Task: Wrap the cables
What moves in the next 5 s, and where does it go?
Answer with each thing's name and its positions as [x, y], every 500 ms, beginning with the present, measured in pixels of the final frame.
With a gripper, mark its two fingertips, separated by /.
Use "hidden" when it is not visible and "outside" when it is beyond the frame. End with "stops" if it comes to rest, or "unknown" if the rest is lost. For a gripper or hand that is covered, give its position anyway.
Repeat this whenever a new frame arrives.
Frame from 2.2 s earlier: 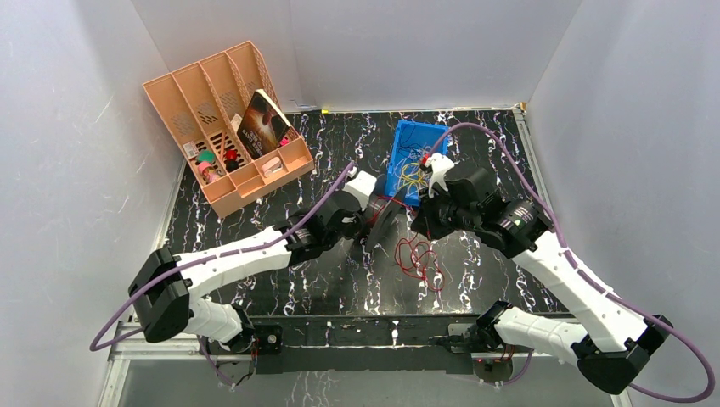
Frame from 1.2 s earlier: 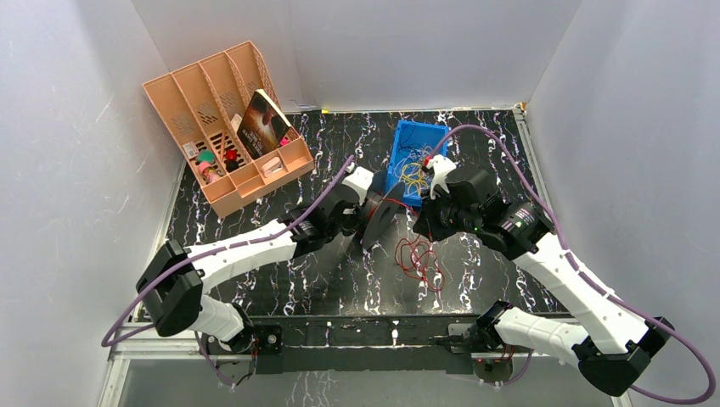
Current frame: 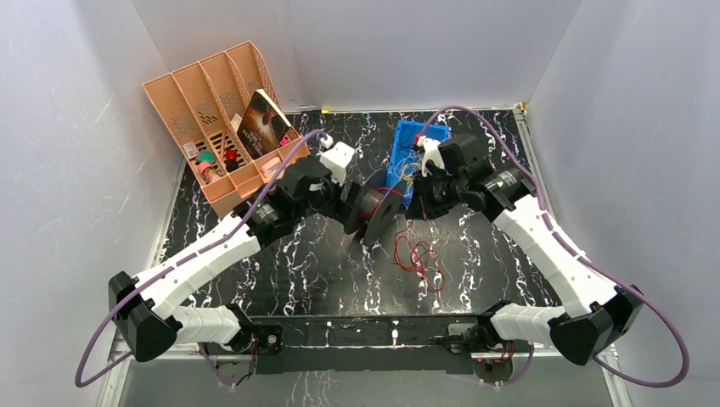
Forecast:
dark grey spool: [374, 210] [374, 210] [374, 210] [374, 210] [374, 210] [374, 210] [373, 210] [371, 210] [368, 216] [361, 226] [354, 228]
robot's left gripper: [328, 185]/[355, 202] [336, 176]/[359, 193] [344, 183]/[365, 201] [349, 184]/[368, 202] [354, 183]/[370, 198] [356, 186]/[370, 200] [360, 190]/[366, 196] [363, 194]/[364, 195] [362, 204]/[363, 205] [350, 208]/[351, 209] [338, 214]/[339, 215]
robot's right gripper: [407, 215]/[407, 215] [397, 213]/[397, 213] [393, 213]/[393, 213] [392, 215]/[392, 215] [391, 216]/[391, 216] [390, 217]/[390, 217] [389, 215]/[389, 215] [388, 212]/[388, 212] [404, 206]/[406, 206] [416, 217]/[424, 216] [399, 241]/[408, 233]

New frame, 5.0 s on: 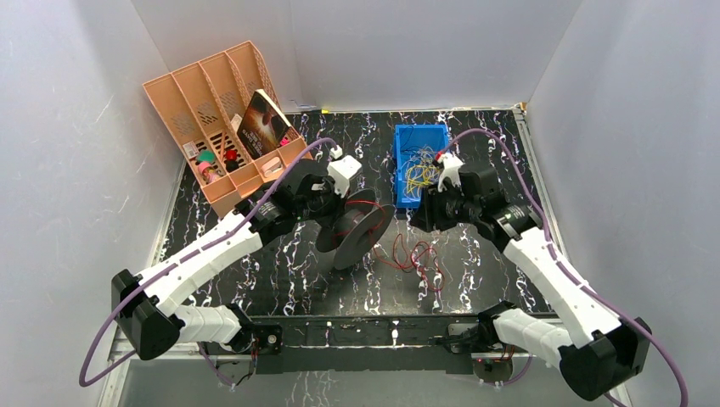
dark grey spool: [354, 228] [346, 231] [341, 234] [336, 232] [334, 234] [331, 239] [333, 225] [335, 209] [331, 205] [326, 205] [320, 209]
red cable: [399, 248] [395, 248] [393, 248] [390, 248] [389, 247] [394, 241] [384, 240] [373, 238] [365, 245] [356, 254] [346, 265]
robot's left gripper: [343, 210]/[345, 212] [333, 214]/[335, 215] [329, 215]/[331, 216] [325, 214]/[327, 215] [321, 216]/[323, 217] [317, 220]/[319, 221] [318, 213]/[320, 215] [314, 199]/[316, 200] [310, 182]/[312, 183] [308, 177]/[310, 178] [302, 181]/[305, 181]
robot's right gripper: [410, 221]/[421, 218] [388, 253]/[396, 241] [378, 259]/[386, 245] [377, 263]/[383, 252] [386, 242]/[386, 242] [417, 211]/[417, 211] [404, 233]/[404, 233] [378, 248]/[378, 248] [351, 266]/[352, 265] [337, 284]/[338, 282] [323, 289]/[323, 286]

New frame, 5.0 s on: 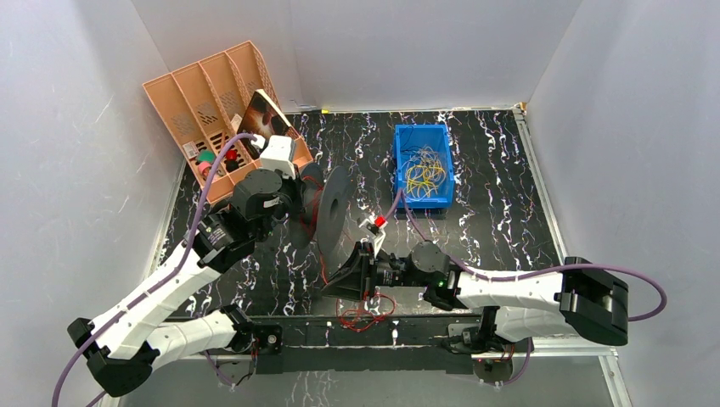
dark grey spool: [319, 209] [317, 211] [315, 214] [316, 219] [316, 227] [320, 239] [331, 243] [334, 243] [332, 234] [333, 226] [331, 217]
red cable: [345, 265] [332, 272] [317, 278] [323, 261] [330, 242] [347, 231] [352, 243] [350, 249] [348, 246] [345, 240] [342, 234]
robot's left gripper: [302, 181]/[304, 181] [300, 181]/[302, 181] [298, 182]/[300, 183] [298, 186]/[300, 186] [310, 198]/[312, 199] [320, 214]/[321, 215] [324, 218]/[325, 220] [324, 214]/[325, 215] [319, 201]/[320, 203] [318, 197]/[319, 198] [309, 180]/[311, 181]
robot's right gripper: [319, 290]/[319, 287] [309, 290]/[309, 286] [307, 282]/[307, 279] [314, 252]/[314, 252] [342, 208]/[342, 208] [376, 202]/[376, 202] [380, 232]/[382, 231] [370, 239]/[378, 233] [367, 250]/[377, 242] [368, 265]/[374, 260] [366, 274]/[366, 274]

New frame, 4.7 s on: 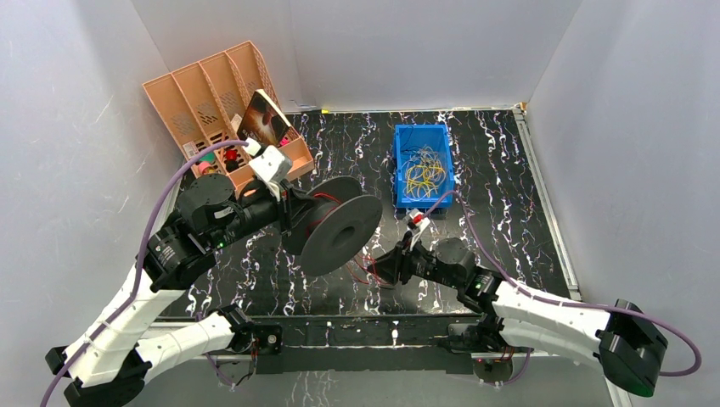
dark grey spool: [332, 225] [329, 211] [327, 199] [327, 211] [324, 229] [326, 242] [330, 254] [332, 255] [333, 251] [336, 241] [339, 232]
red cable: [344, 238] [341, 231] [336, 225] [332, 235] [331, 246] [334, 248] [342, 251] [343, 259] [342, 259] [342, 249] [344, 241]
robot's left gripper: [318, 197]/[319, 198] [309, 179]/[311, 180] [309, 172]/[311, 173] [310, 183]/[312, 184] [314, 203]/[316, 203] [326, 219]/[328, 220] [333, 228]/[334, 230] [334, 238]/[335, 240] [331, 226]/[332, 228] [327, 215]/[329, 216] [330, 205]/[331, 207]
robot's right gripper: [368, 266]/[373, 261] [366, 275]/[366, 275] [350, 282]/[350, 282] [327, 263]/[327, 263] [327, 238]/[327, 238] [350, 232]/[350, 232] [370, 228]/[371, 227] [380, 232]/[383, 230] [377, 243]/[384, 239] [377, 258]/[390, 252] [380, 269]/[394, 265]

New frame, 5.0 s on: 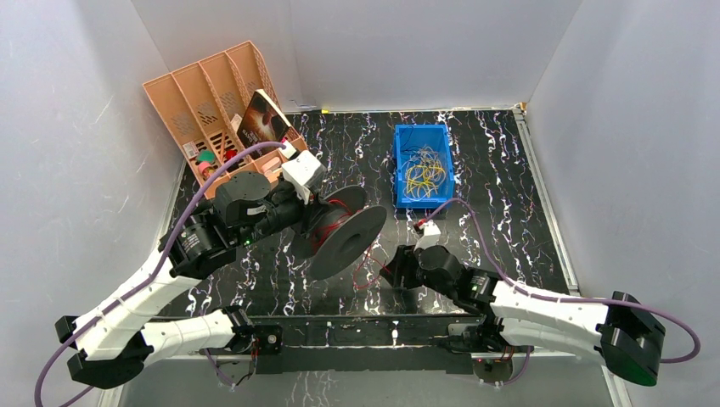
dark grey spool: [340, 232] [341, 231] [342, 229] [343, 229] [342, 227] [338, 203] [331, 182] [326, 182] [324, 206] [322, 230] [330, 246]
red cable: [344, 241] [344, 238] [345, 236] [346, 236] [347, 234] [345, 227] [338, 222] [331, 225] [333, 226] [335, 227] [344, 228]
robot's left gripper: [331, 203]/[333, 204] [331, 201]/[333, 203] [333, 200]/[334, 202] [333, 200]/[335, 201] [331, 197]/[333, 198] [319, 172]/[321, 172] [308, 155]/[311, 155] [308, 159]/[310, 159] [308, 175]/[310, 175] [311, 195]/[313, 196] [321, 207]/[323, 207]
robot's right gripper: [381, 270]/[395, 268] [384, 259]/[398, 260] [384, 252]/[393, 253] [387, 254]/[392, 254] [386, 256]/[386, 256] [378, 270]/[378, 270] [353, 284]/[353, 284] [327, 299]/[327, 299] [328, 274]/[328, 274] [353, 233]/[353, 233] [373, 177]/[373, 177]

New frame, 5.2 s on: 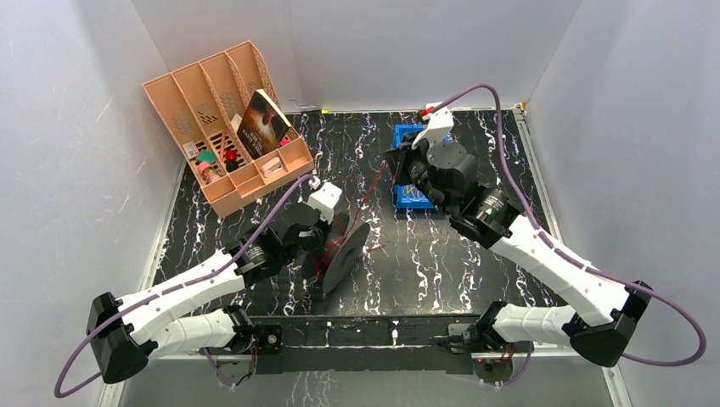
dark grey spool: [334, 252] [332, 264] [335, 255] [339, 245] [343, 232] [348, 219] [352, 207] [353, 193] [354, 186] stops
robot's left gripper: [329, 224]/[331, 225] [328, 238]/[329, 239] [326, 235]/[327, 236] [325, 217]/[327, 219] [326, 200]/[328, 202] [327, 186]/[328, 187] [329, 179]/[331, 180] [326, 176]/[328, 176] [322, 180]/[324, 180] stops
robot's right gripper: [386, 152]/[386, 152] [407, 167]/[407, 167] [410, 201]/[410, 201] [401, 223]/[401, 223] [389, 243]/[389, 243] [367, 251]/[367, 251] [354, 250]/[354, 250] [354, 241]/[354, 241] stops

